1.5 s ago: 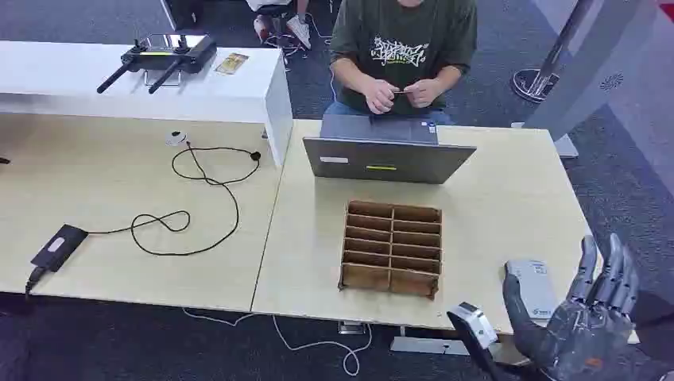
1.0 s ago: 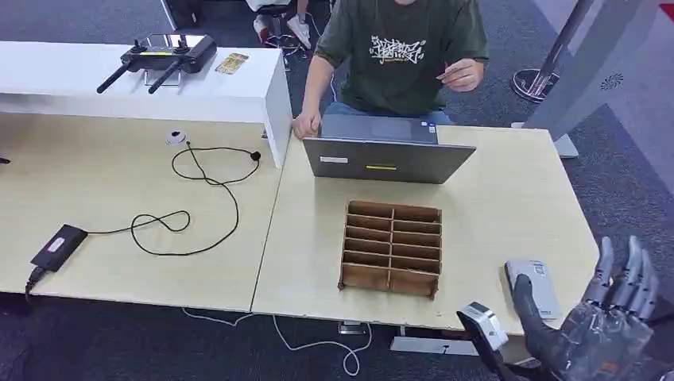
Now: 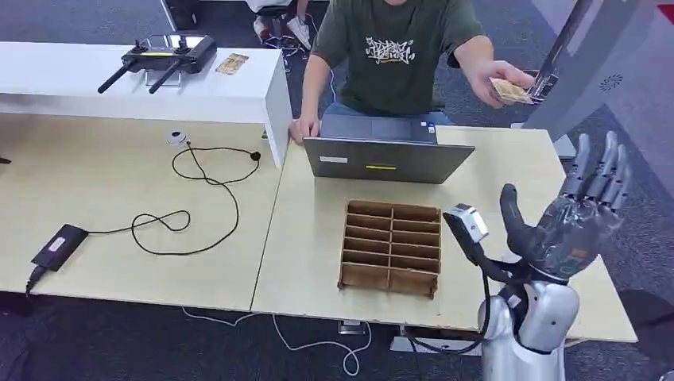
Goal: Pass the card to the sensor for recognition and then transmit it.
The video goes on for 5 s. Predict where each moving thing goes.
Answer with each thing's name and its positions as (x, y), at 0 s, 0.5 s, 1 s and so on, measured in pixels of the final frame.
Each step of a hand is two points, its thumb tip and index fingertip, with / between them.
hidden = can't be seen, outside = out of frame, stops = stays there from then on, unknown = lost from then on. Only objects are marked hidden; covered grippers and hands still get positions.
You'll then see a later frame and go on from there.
yellow printed card: (511, 91) (477, 104) (443, 117) (427, 123) (426, 123) (434, 113) (447, 115) (452, 117) (473, 116) (492, 122) (499, 124)
five-fingered robot hand: (509, 186)/(584, 136) (475, 167)/(529, 107) (442, 149)/(473, 78) (428, 141)/(448, 68) (428, 138)/(444, 75) (437, 119)/(441, 105) (445, 120)/(451, 108) (453, 122)/(458, 109) (479, 123)/(489, 109) (503, 125)/(517, 111) (513, 129)/(527, 114)
human hand on the right: (503, 80)/(532, 83) (474, 90)/(495, 94) (444, 101)/(459, 105) (429, 106)/(440, 111) (425, 108)/(432, 114) (428, 108)/(415, 118) (439, 91)/(433, 102) (453, 125)/(453, 139) (447, 137)/(452, 144) stops

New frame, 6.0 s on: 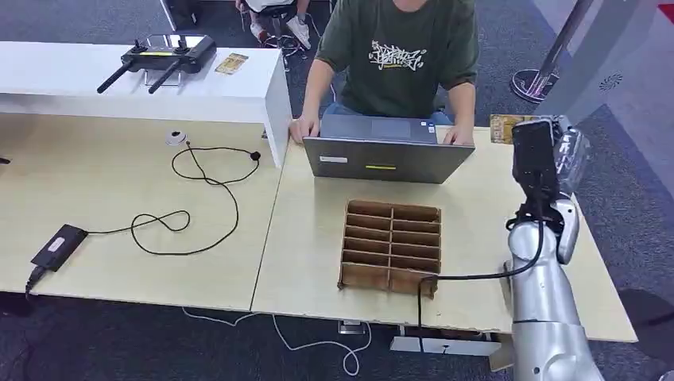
yellow printed card: (513, 129) (537, 148) (552, 164) (559, 179) (579, 211) (590, 228) (586, 234) (584, 236) (583, 237) (584, 264) (580, 273)
five-fingered robot hand: (529, 135)/(543, 120) (553, 154)/(568, 140) (569, 168)/(583, 155) (576, 183)/(591, 170) (596, 215)/(612, 205) (607, 233)/(623, 224) (603, 238)/(619, 228) (600, 240)/(616, 229) (599, 241)/(614, 229) (600, 268)/(617, 260) (596, 277)/(612, 267)

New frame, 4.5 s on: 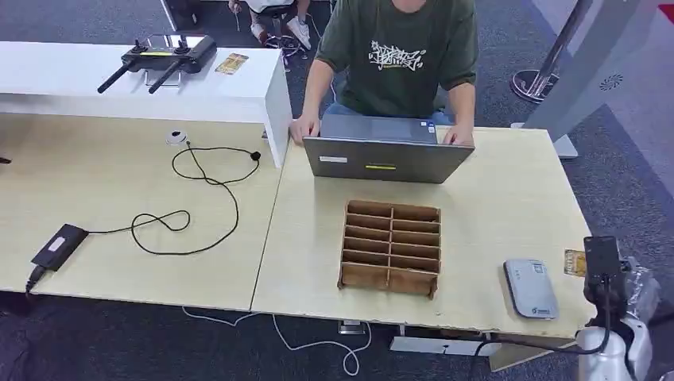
yellow printed card: (584, 264) (580, 273) (561, 264) (544, 263) (536, 272) (534, 282) (526, 287) (527, 282) (548, 280) (561, 274) (594, 277)
five-fingered robot hand: (600, 268)/(617, 260) (596, 277)/(612, 267) (577, 268)/(592, 258) (560, 267)/(575, 256) (552, 274)/(569, 263) (550, 284)/(569, 274) (541, 289)/(559, 279) (542, 284)/(560, 274) (563, 283)/(582, 275) (578, 278)/(600, 269) (598, 285)/(618, 273)

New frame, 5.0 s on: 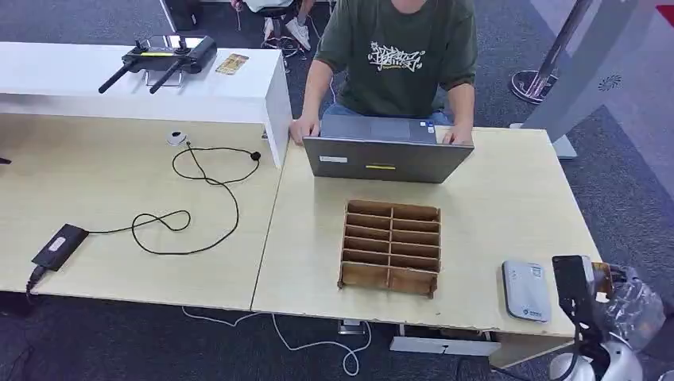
yellow printed card: (594, 277) (588, 268) (582, 259) (573, 243) (562, 219) (551, 193) (524, 148) (482, 109) (447, 84) (441, 84) (406, 78)
five-fingered robot hand: (598, 285)/(618, 273) (590, 275)/(608, 262) (581, 265)/(598, 252) (572, 248)/(587, 234) (563, 224)/(577, 208) (552, 198)/(567, 182) (525, 154)/(538, 137) (482, 115)/(492, 97) (446, 89)/(451, 70) (439, 89)/(444, 69) (432, 96)/(438, 61)
human hand on the right: (447, 138)/(455, 145) (447, 138)/(455, 145) (447, 138)/(455, 145) (447, 138)/(455, 145) (451, 135)/(456, 144) (463, 128)/(458, 139) (477, 118)/(469, 129) (473, 104)/(472, 122) (449, 83)/(454, 95) (444, 81)/(449, 94) (413, 74)/(416, 85)

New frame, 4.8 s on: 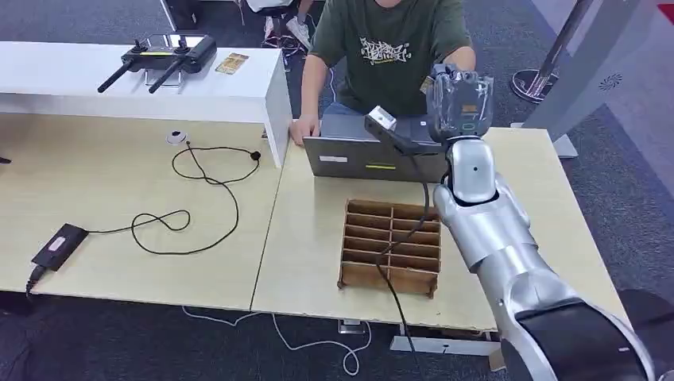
yellow printed card: (438, 84) (358, 68) (289, 62) (264, 62) stops
five-fingered robot hand: (435, 89)/(439, 68) (427, 107)/(437, 50) (424, 113)/(435, 42) (422, 116)/(432, 46) (420, 118)/(431, 47) (423, 119)/(439, 49) (439, 130)/(462, 64) (455, 142)/(484, 79) (473, 154)/(510, 92) (491, 165)/(536, 106) (503, 176)/(552, 119)
human hand on the right: (441, 80)/(447, 93) (370, 64)/(369, 73) (306, 55)/(303, 62) (373, 76)/(374, 86) (444, 107)/(448, 119) (451, 128)/(457, 140) (451, 135)/(460, 148) (452, 141)/(462, 157) (450, 142)/(463, 160) stops

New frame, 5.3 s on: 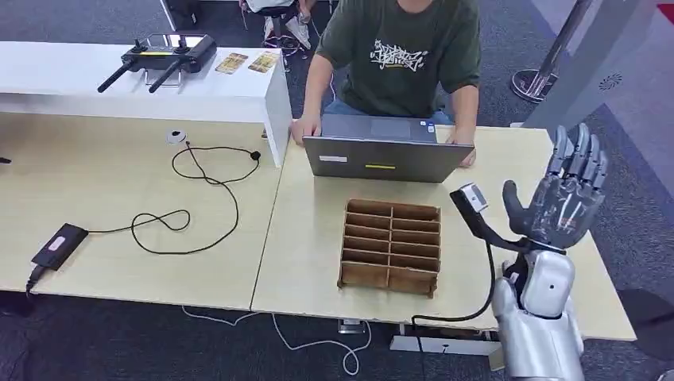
five-fingered robot hand: (510, 182)/(560, 127) (531, 207)/(591, 159) (542, 235)/(607, 189) (543, 258)/(608, 212) (541, 277)/(606, 232) (538, 292)/(605, 247) (532, 302)/(605, 258) (519, 306)/(592, 263) (488, 306)/(545, 254) (458, 300)/(501, 244) (448, 301)/(487, 244)

